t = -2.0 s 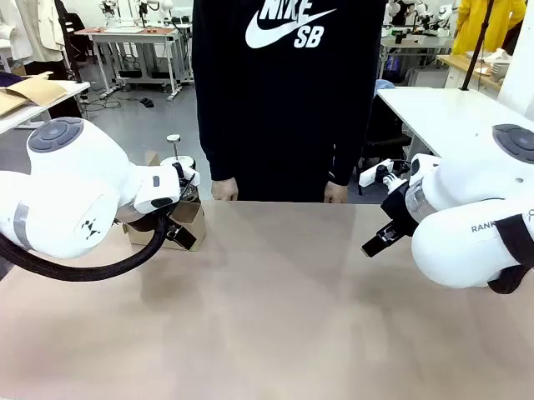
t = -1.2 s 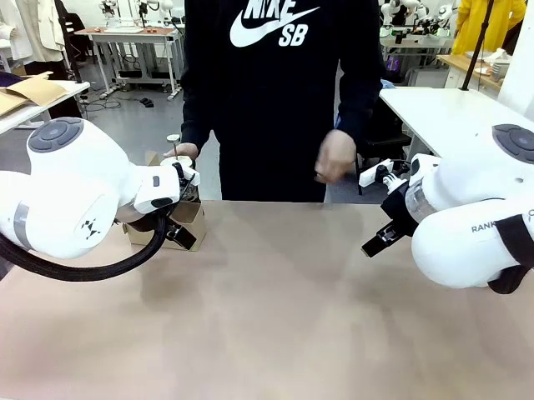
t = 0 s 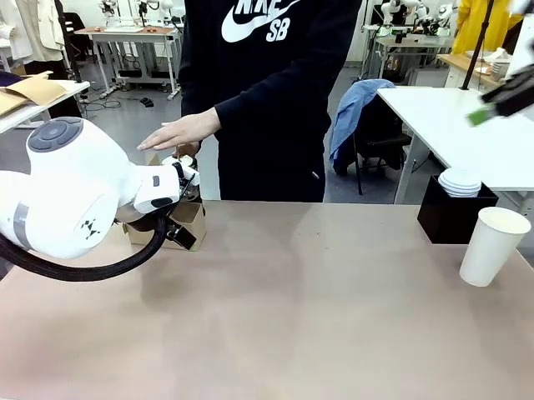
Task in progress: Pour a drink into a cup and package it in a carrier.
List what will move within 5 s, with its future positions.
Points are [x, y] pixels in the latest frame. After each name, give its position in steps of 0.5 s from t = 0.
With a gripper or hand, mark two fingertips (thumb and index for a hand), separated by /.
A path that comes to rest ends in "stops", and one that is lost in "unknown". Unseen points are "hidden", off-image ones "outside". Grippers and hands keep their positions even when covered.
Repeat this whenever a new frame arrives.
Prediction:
glass French press: [181, 183] [181, 183] [181, 183] [181, 183] [181, 183] [181, 183] [182, 183] [186, 151] [181, 125] [180, 106] [198, 105]
white paper cup: [492, 247] [492, 247] [492, 247] [492, 247] [492, 247] [492, 247] [492, 247] [492, 247] [488, 245] [482, 244] [477, 244]
hand on the left: [174, 154]/[179, 164] [176, 154]/[181, 164] [176, 154]/[181, 164] [176, 154]/[181, 164] [176, 154]/[181, 164] [176, 154]/[181, 164] [177, 154]/[182, 164] [176, 120]/[179, 131] [171, 92]/[173, 104] [170, 74]/[171, 84] [187, 75]/[187, 86]
hand on the right: [162, 125]/[137, 148] [163, 130]/[142, 156] [164, 133]/[146, 158] [164, 136]/[152, 157] [164, 138]/[154, 157] [164, 140]/[156, 157] [165, 140]/[158, 158] [170, 108]/[158, 128] [167, 80]/[154, 96] [167, 60]/[153, 70] [186, 59]/[174, 67]
robot's right gripper: [485, 103]/[471, 119] outside outside outside outside [532, 237]/outside [530, 231]/outside [512, 228]/[514, 250] [495, 231]/[496, 251] [476, 236]/[479, 256] [457, 235]/[461, 256]

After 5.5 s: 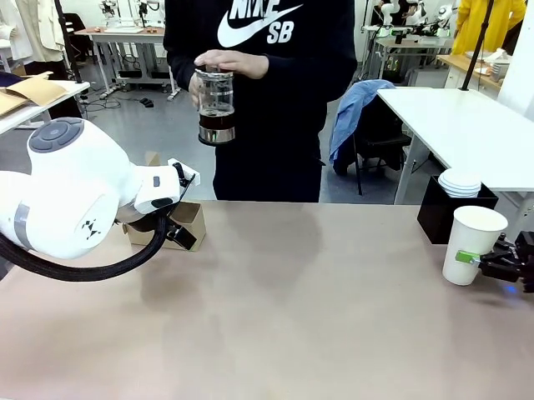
glass French press: [216, 105] [225, 105] [234, 104] [246, 107] [266, 114] [289, 125] [302, 139] [305, 143] [307, 143] stops
white paper cup: [472, 244] [446, 225] [419, 205] [369, 186] [342, 188] stops
hand on the left: [204, 76]/[203, 88] [213, 76]/[211, 87] [222, 76]/[219, 87] [232, 77]/[231, 90] [252, 82]/[250, 97] [278, 95]/[273, 110] [306, 108]/[294, 118] [319, 113]/[308, 122] [325, 116]/[317, 122] [331, 116]/[324, 122] [332, 115]/[325, 123]
hand on the right: [206, 57]/[195, 63] [218, 56]/[208, 62] [230, 54]/[220, 61] [245, 53]/[238, 62] [262, 56]/[265, 70] [281, 67]/[292, 86] [306, 85]/[321, 107] [318, 92]/[337, 120] [322, 95]/[343, 127] [328, 98]/[348, 130] [328, 100]/[346, 133]
robot's right gripper: [451, 237]/[455, 254] [450, 236]/[454, 253] [419, 203]/[417, 216] [351, 177]/[342, 188] [332, 183]/[322, 193] stops

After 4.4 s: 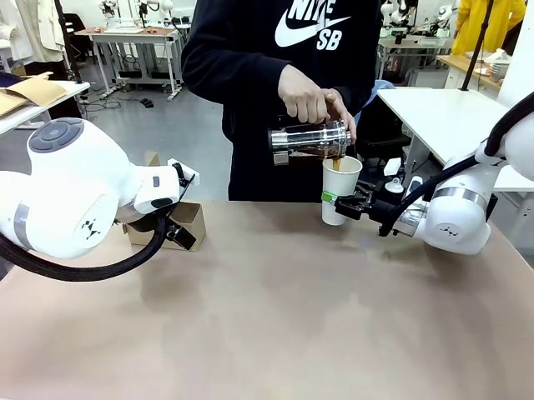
glass French press: [309, 143] [314, 143] [299, 145] [284, 148] [269, 151] [195, 177] [176, 186] stops
hand on the left: [329, 116]/[322, 122] [338, 115]/[330, 122] [311, 117]/[305, 126] [283, 119]/[279, 130] [256, 121]/[253, 134] [191, 143]/[192, 155] [180, 154]/[189, 166] [179, 156]/[187, 166] [202, 198]/[195, 206] [222, 199]/[215, 207] [253, 196]/[249, 204]
hand on the right: [327, 97]/[347, 129] [333, 100]/[352, 135] [307, 98]/[321, 126] [281, 95]/[290, 116] [255, 93]/[259, 107] [196, 130]/[186, 140] [181, 138]/[169, 153] [229, 134]/[232, 147] [320, 177]/[326, 188] [395, 172]/[407, 180] [437, 151]/[456, 159]

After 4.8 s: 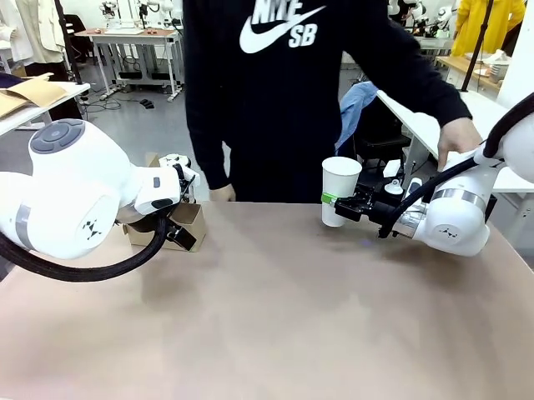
glass French press: [176, 186] [176, 186] [176, 186] [176, 186] [176, 186] [176, 186] [176, 186] [176, 186] [176, 186] [196, 178] [267, 163]
white paper cup: [340, 191] [340, 191] [339, 192] [339, 193] [339, 195] [340, 193] [340, 193] [340, 193] [340, 193] [355, 152] [376, 102]
white plastic lid: hidden [451, 115] [423, 128] [377, 151] [341, 169] [343, 167] [344, 167] [344, 167] [344, 167] [360, 120] [384, 59]
hand on the left: [234, 200]/[227, 208] [282, 190]/[283, 199] [307, 193]/[311, 202] [318, 205]/[319, 215] [327, 215]/[327, 225] [303, 196]/[303, 204] [227, 197]/[223, 204] [196, 180]/[197, 188] [178, 155]/[187, 168] [194, 147]/[203, 158] [256, 132]/[261, 145]
hand on the right: [441, 168]/[456, 175] [433, 124]/[457, 135] [403, 120]/[425, 134] [359, 142]/[372, 158] [324, 161]/[330, 177] [353, 152]/[360, 165] outside outside outside outside [333, 174]/[328, 183]
robot's right gripper: [331, 184]/[321, 195] [331, 184]/[321, 195] [331, 184]/[321, 195] [331, 184]/[321, 195] [331, 186]/[321, 196] [331, 186]/[322, 196] [331, 186]/[321, 196] [331, 186]/[321, 196] [331, 186]/[321, 197] [343, 145]/[334, 156] [363, 83]/[355, 92]

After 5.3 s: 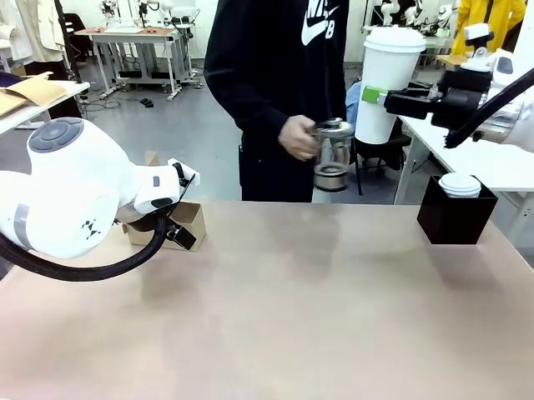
glass French press: [332, 155] [388, 125] [412, 93] hidden [439, 80] hidden hidden hidden hidden hidden hidden
robot's left gripper: [192, 248]/[165, 229] [192, 248]/[165, 229] [192, 248]/[165, 229] [188, 229]/[158, 211] [165, 166]/[124, 154] [173, 148]/[134, 142] [176, 162]/[138, 158] [159, 168]/[153, 167] [158, 169]/[152, 169] stops

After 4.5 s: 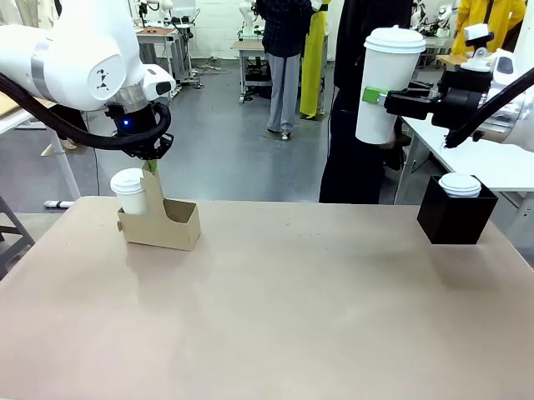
white paper cup: [387, 88] [387, 88] [387, 88] [387, 88] [387, 88] [387, 88] [387, 88] [387, 88] [387, 88] [378, 106] [350, 147]
white plastic lid: [395, 39] [395, 39] [395, 39] [395, 39] [395, 39] [395, 39] [395, 39] [395, 39] [395, 39] [384, 61] [355, 108]
cardboard cup carrier: [159, 216] [167, 210] [175, 203] [191, 207] [238, 252] [266, 274] stops
white lidded paper cup: [134, 200] [140, 193] [145, 187] [159, 191] [208, 235] [238, 258] [245, 260] stops
hand on the left: outside outside outside [385, 150]/[391, 154] [386, 152]/[392, 156] [387, 152]/[393, 157] [385, 152]/[391, 156] [379, 151]/[385, 155] [374, 149]/[380, 154] [352, 145]/[350, 151] [323, 146]/[319, 152]
robot's left gripper: [154, 169]/[153, 169] [154, 168]/[153, 168] [162, 153]/[161, 153] [179, 143]/[178, 143] [233, 193]/[232, 193] [270, 220]/[269, 220] [279, 220]/[278, 220] [279, 220]/[278, 220] [297, 218]/[261, 217] [304, 178]/[255, 177] [240, 146]/[202, 139]
robot's right gripper: [367, 83]/[360, 90] [367, 83]/[360, 90] [367, 83]/[360, 90] [368, 83]/[361, 90] [368, 83]/[361, 90] [368, 83]/[361, 90] [368, 83]/[361, 90] [368, 83]/[361, 90] [368, 83]/[361, 90] [361, 98]/[356, 105] [331, 141]/[334, 153]

